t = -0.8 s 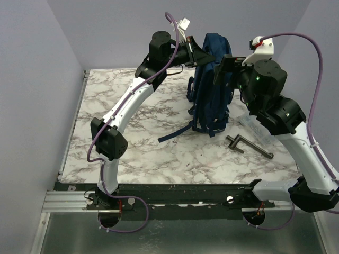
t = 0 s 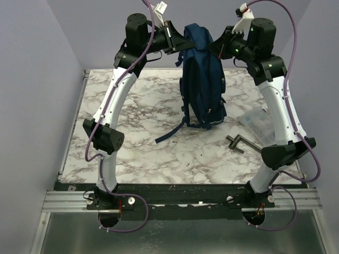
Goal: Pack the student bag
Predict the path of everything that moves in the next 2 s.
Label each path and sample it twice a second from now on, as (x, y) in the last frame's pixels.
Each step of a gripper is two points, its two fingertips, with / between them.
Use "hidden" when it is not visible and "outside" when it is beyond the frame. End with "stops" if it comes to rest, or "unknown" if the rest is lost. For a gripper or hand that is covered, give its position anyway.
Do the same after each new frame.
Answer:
navy blue backpack: (202, 78) (200, 87) (201, 88) (203, 87) (204, 86)
robot's left gripper: (191, 43)/(192, 42) (180, 58)/(180, 58) (188, 77)/(191, 78) (184, 79)/(189, 81) (182, 80)/(189, 83)
robot's right gripper: (210, 46)/(210, 46) (212, 66)/(214, 65) (210, 65)/(227, 65) (221, 65)/(238, 64) (220, 64)/(238, 65)

